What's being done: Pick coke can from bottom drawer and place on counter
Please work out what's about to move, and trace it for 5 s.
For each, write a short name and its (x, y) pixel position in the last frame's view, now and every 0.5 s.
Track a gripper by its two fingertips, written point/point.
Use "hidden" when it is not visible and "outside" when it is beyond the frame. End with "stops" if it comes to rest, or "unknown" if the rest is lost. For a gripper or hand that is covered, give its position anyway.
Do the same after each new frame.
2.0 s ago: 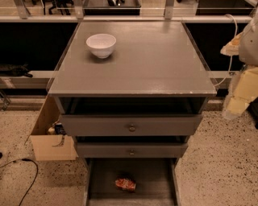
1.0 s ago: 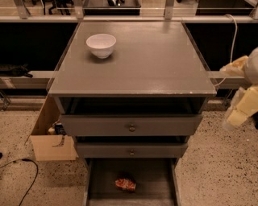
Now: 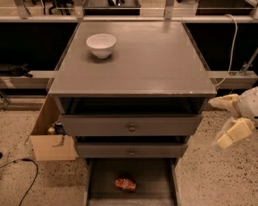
robot gripper with yellow fingers: (215, 148)/(209, 102) (206, 153)/(207, 112) (193, 165)/(201, 135) (189, 170)/(199, 145) (186, 176)/(195, 150) (181, 174)/(192, 148) (168, 168)/(184, 140) (163, 166)/(181, 138) (162, 169)/(181, 142) (156, 173)/(175, 148) (147, 189)/(166, 166)

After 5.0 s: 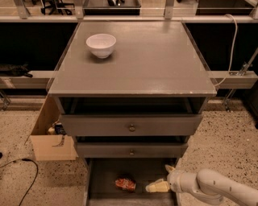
robot gripper with yellow fingers: (147, 189)/(166, 166) (145, 188)/(165, 167) (136, 186)/(157, 169) (129, 186)/(150, 170) (125, 189)/(147, 172) (121, 191)/(144, 173) (119, 196)/(142, 178) (117, 200)/(141, 182) (117, 193)/(140, 175) (115, 181)/(138, 163) (114, 184)/(137, 166)

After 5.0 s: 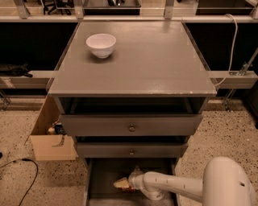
red coke can: (125, 185) (125, 185) (125, 185) (126, 184) (127, 183) (127, 183) (127, 183) (133, 181) (139, 181) (155, 180) (166, 180)
robot gripper with yellow fingers: (114, 184)/(137, 166) (114, 188)/(137, 170) (114, 188)/(137, 171) (117, 186)/(135, 173) (119, 183)/(131, 175) (120, 183)/(131, 175) (120, 183)/(131, 175) (125, 182)/(136, 174) (132, 182)/(143, 173) (147, 182)/(158, 174) (158, 182)/(170, 173)

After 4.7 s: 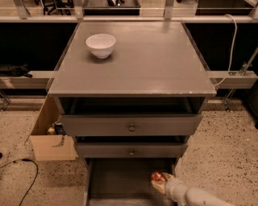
red coke can: (160, 180) (169, 180) (176, 179) (182, 177) (189, 175) (190, 168) (199, 152) (208, 137) (208, 130) (209, 105) (206, 89)
robot gripper with yellow fingers: (152, 182)/(163, 173) (161, 182)/(173, 173) (168, 181)/(181, 172) (173, 180)/(188, 170) (179, 179)/(196, 169) (180, 170)/(196, 161) (188, 153)/(206, 145) (195, 137)/(216, 128) (195, 129)/(216, 120) (195, 106)/(218, 94) (192, 91)/(215, 77)

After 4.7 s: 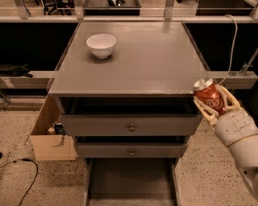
red coke can: (210, 97) (205, 84) (200, 71) (192, 53) (189, 31) (189, 21) (181, 27) (165, 41) (157, 44) (154, 42) (152, 48)
robot gripper with yellow fingers: (195, 99)/(219, 86) (190, 87)/(213, 73) (186, 76)/(208, 59) (178, 61)/(199, 40) (175, 42)/(193, 17) (174, 34)/(191, 6) (167, 40)/(183, 13) (151, 53)/(166, 28) (144, 56)/(157, 32) (143, 54)/(154, 30) (142, 59)/(152, 36)

